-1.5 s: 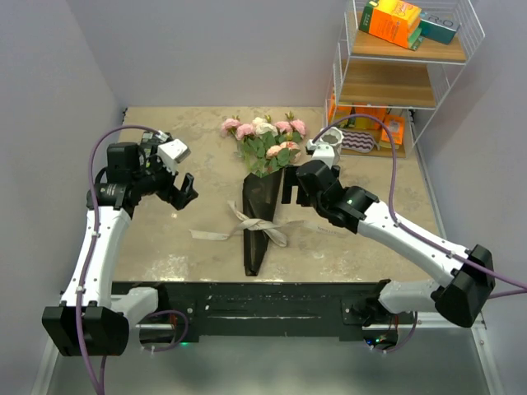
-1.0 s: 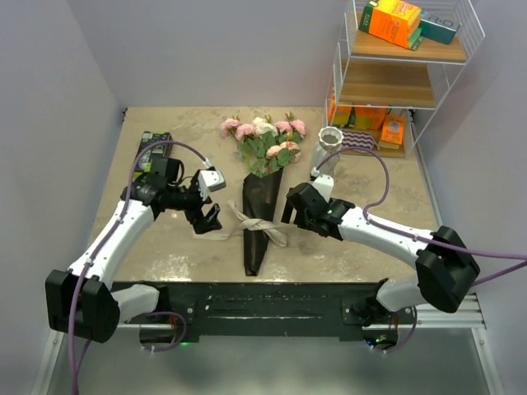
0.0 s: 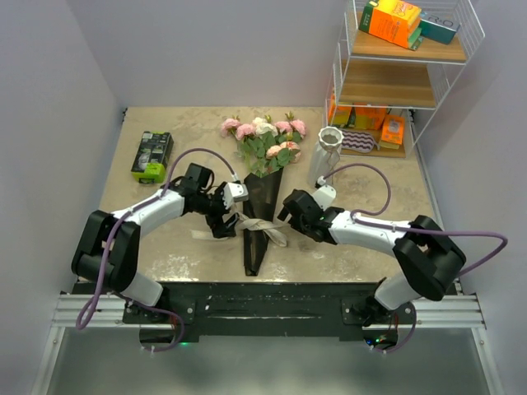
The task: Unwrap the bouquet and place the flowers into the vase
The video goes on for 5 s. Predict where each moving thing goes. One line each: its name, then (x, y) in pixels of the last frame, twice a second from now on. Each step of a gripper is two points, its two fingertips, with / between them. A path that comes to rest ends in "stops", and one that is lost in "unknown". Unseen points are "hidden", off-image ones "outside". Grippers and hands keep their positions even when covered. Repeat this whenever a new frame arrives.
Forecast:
robot's left gripper: (228, 213)/(235, 234) (229, 217)/(235, 237) (232, 225)/(232, 226) (231, 214)/(231, 214) (177, 175)/(177, 175) (124, 175)/(137, 178) (183, 158)/(200, 178) (253, 176)/(260, 196) (263, 170)/(269, 189) (268, 182)/(268, 185) (270, 178)/(270, 178)
robot's right gripper: (284, 214)/(306, 226) (285, 215)/(298, 224) (293, 219)/(295, 220) (307, 208)/(307, 208) (362, 199)/(362, 199) (400, 200)/(404, 206) (386, 173)/(410, 196) (365, 174)/(375, 178) (359, 173)/(369, 176) (357, 176)/(367, 179) (356, 175)/(364, 178)

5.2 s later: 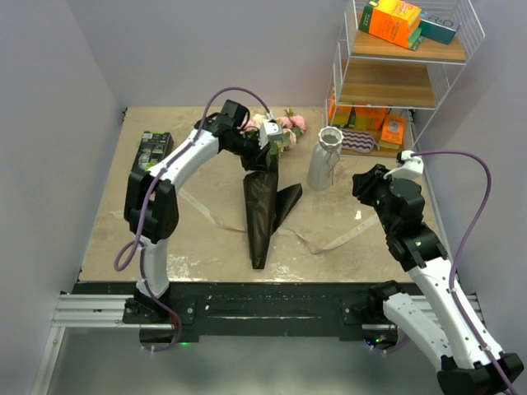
black wrapping paper: (266, 210) (268, 210) (269, 210) (269, 210) (269, 210) (263, 210) (249, 212) (247, 216) (245, 219) (247, 221) (251, 221)
robot's left gripper: (269, 170)/(269, 170) (259, 157)/(263, 173) (244, 156)/(251, 180) (251, 175)/(251, 192) (254, 181)/(254, 181) (258, 179)/(258, 179) (284, 184)/(284, 200) (252, 153)/(257, 172) (229, 184)/(230, 200) (233, 198)/(233, 198) (271, 188)/(270, 191)

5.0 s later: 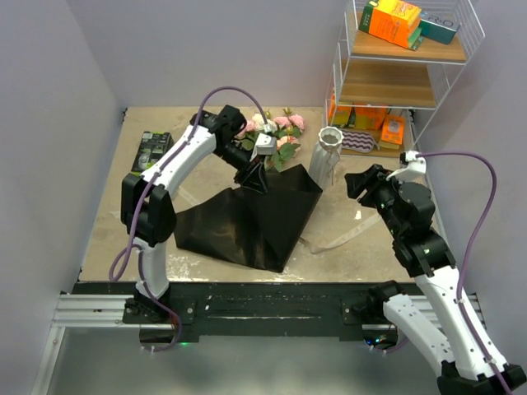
black wrapping paper: (251, 221) (255, 222) (257, 222) (257, 222) (257, 222) (256, 222) (267, 226) (282, 232) (283, 232) (282, 231) (277, 227)
robot's left gripper: (268, 189)/(268, 192) (317, 204)/(315, 208) (271, 165)/(275, 181) (257, 173)/(266, 186) (257, 181)/(259, 184) (259, 183)/(259, 183) (263, 196)/(263, 196) (256, 234)/(256, 234) (252, 261)/(243, 274) (251, 237)/(245, 254) (227, 184)/(231, 200)
robot's right gripper: (347, 174)/(363, 178) (353, 174)/(369, 177) (356, 173)/(375, 177) (356, 173)/(374, 177) (355, 174)/(373, 177) (355, 173)/(373, 177) (356, 168)/(375, 172) (359, 161)/(378, 165) (347, 159)/(366, 162) (307, 186)/(324, 185) (316, 180)/(334, 177)

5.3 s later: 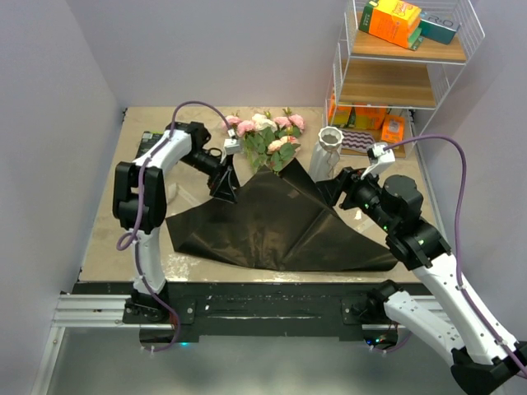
black wrapping paper: (276, 226) (276, 226) (276, 226) (276, 226) (279, 227) (280, 227) (278, 231) (278, 237) (277, 248) (274, 259) (270, 261)
robot's left gripper: (240, 186)/(238, 201) (241, 181)/(243, 195) (245, 190)/(247, 201) (248, 197)/(249, 203) (251, 205)/(251, 206) (254, 198)/(254, 198) (259, 220)/(259, 220) (251, 267)/(249, 270) (238, 295)/(228, 306) (239, 278)/(214, 304) (246, 201)/(241, 237)
robot's right gripper: (317, 182)/(335, 179) (320, 182)/(337, 179) (322, 183)/(338, 180) (324, 182)/(339, 179) (324, 182)/(339, 179) (324, 181)/(339, 178) (325, 180)/(340, 178) (322, 180)/(337, 177) (320, 181)/(335, 178) (319, 183)/(335, 181) (293, 209)/(309, 203)

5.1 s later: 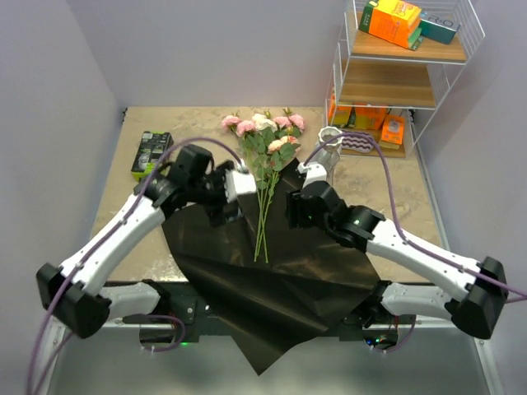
peach rose stem: (274, 179) (274, 179) (274, 179) (275, 179) (276, 179) (276, 179) (276, 179) (275, 179) (273, 174) (282, 140) (313, 81)
robot's left gripper: (230, 187)/(236, 218) (201, 185)/(216, 199) (189, 184)/(208, 199) (188, 186)/(207, 201) (187, 189)/(206, 204) (187, 188)/(206, 203) stops
robot's right gripper: (287, 213)/(304, 208) (276, 208)/(290, 207) (266, 209)/(276, 208) (265, 202)/(274, 202) (265, 199)/(275, 199) (266, 191)/(277, 192) (271, 198)/(280, 199) (269, 195)/(275, 195) (274, 194)/(274, 194) (273, 170)/(274, 170) (285, 119)/(286, 119)

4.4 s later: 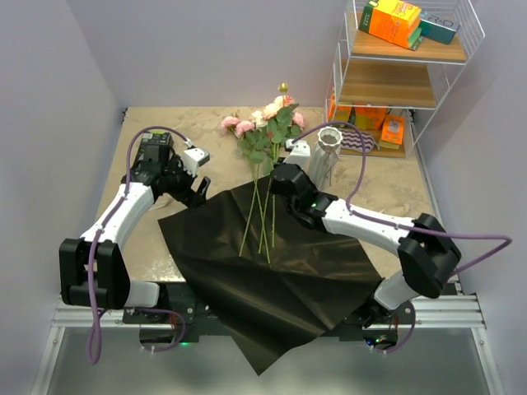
peach rose stem: (278, 148) (309, 89) (335, 51) (349, 49) (347, 67) (349, 87) (348, 113) stops
robot's left gripper: (185, 185)/(205, 201) (185, 185)/(204, 201) (184, 181)/(204, 197) (183, 178)/(203, 195) (184, 179)/(203, 196) (184, 179)/(203, 196) (184, 177)/(203, 194) (178, 169)/(200, 185) (173, 167)/(196, 183) (172, 168)/(195, 185) (173, 171)/(195, 189)
robot's right gripper: (274, 172)/(274, 172) (279, 136)/(280, 136) (343, 56)/(343, 56) (350, 59)/(351, 59) (344, 85)/(344, 85) (341, 97)/(353, 98) (316, 120)/(336, 118) (244, 133)/(274, 124) (243, 176)/(259, 172) (251, 169)/(264, 168) (252, 169)/(264, 169)

